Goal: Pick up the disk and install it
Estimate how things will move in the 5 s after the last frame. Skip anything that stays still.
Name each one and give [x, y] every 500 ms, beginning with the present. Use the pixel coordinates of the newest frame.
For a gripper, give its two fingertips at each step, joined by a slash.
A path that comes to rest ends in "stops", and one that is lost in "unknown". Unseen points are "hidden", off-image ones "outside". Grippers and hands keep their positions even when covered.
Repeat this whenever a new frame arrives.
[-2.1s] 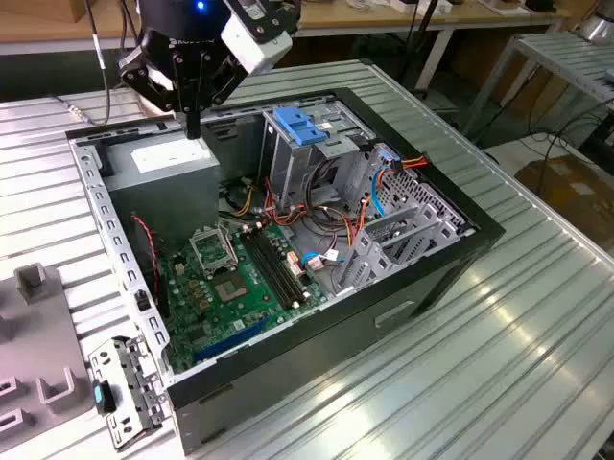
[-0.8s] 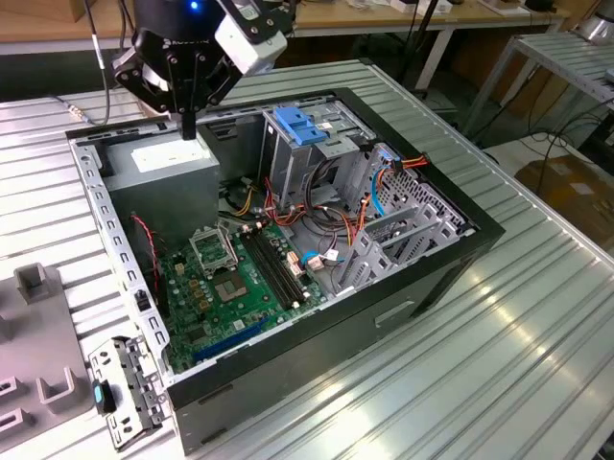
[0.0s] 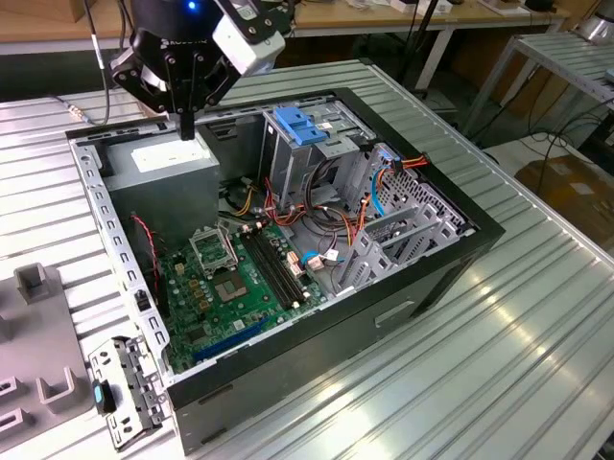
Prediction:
gripper: [190, 138]/[190, 138] [189, 138]/[189, 138] [189, 138]/[188, 138] [187, 138]/[187, 138] [185, 139]/[185, 139] [184, 139]/[183, 139] [182, 139]/[181, 139] [180, 140]/[179, 140] [178, 140]/[178, 140] [175, 141]/[175, 141] [173, 141]/[172, 141]

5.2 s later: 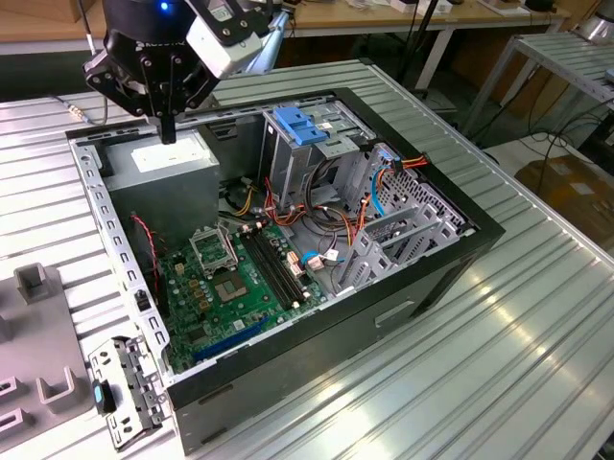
gripper: [172, 141]/[172, 142] [171, 142]/[170, 142] [169, 142]/[168, 142] [166, 143]/[166, 143] [164, 143]/[164, 143] [160, 144]/[160, 144] [156, 145]/[156, 145] [152, 146]/[152, 146] [149, 147]/[148, 147] [145, 147]/[145, 148] [142, 148]/[142, 148]

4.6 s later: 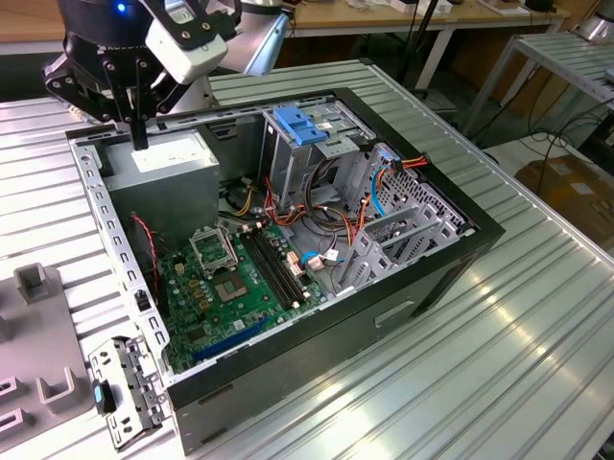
gripper: [145, 148]/[144, 148] [141, 148]/[140, 149] [137, 149]/[136, 149] [133, 150]/[132, 150] [128, 151]/[128, 151] [124, 152]/[123, 152] [121, 153]/[120, 153] [117, 154]/[117, 154] [113, 155]/[113, 155] [110, 155]/[109, 156] [106, 156]/[106, 156]

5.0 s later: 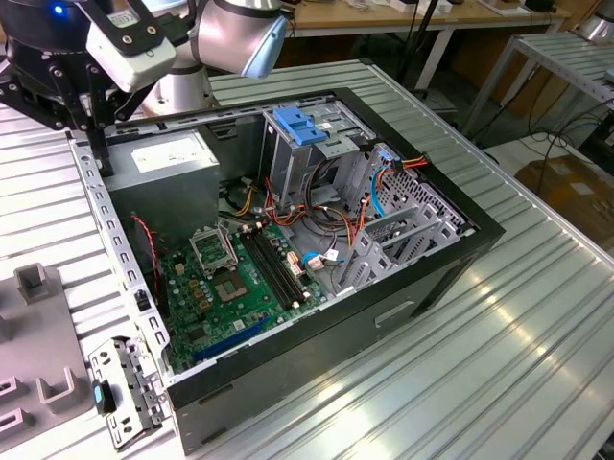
gripper: [106, 156]/[106, 156] [103, 157]/[102, 157] [99, 158]/[99, 158] [94, 159]/[94, 159] [92, 160]/[92, 160] [89, 160]/[89, 160] [88, 161]/[87, 161] [86, 161]/[85, 161] [83, 162]/[82, 162] [78, 163]/[77, 163] [70, 165]/[69, 165]

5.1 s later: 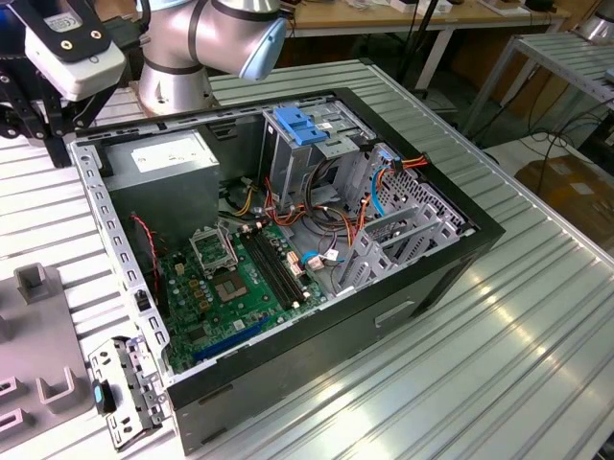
gripper: [69, 165]/[68, 165] [64, 166]/[63, 167] [58, 168]/[57, 168] [51, 169]/[50, 169] [46, 171]/[45, 171] [40, 172]/[40, 172] [35, 173]/[35, 173] [31, 174]/[30, 174] [26, 175]/[25, 175] [20, 177]/[20, 177] [15, 178]/[14, 178]

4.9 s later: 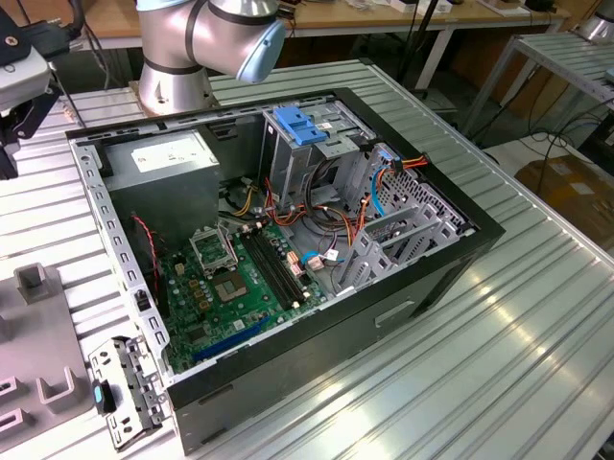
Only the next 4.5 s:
gripper: [16, 178]/[15, 178] [10, 179]/[9, 179] [4, 181]/[3, 181] outside outside outside outside outside outside outside

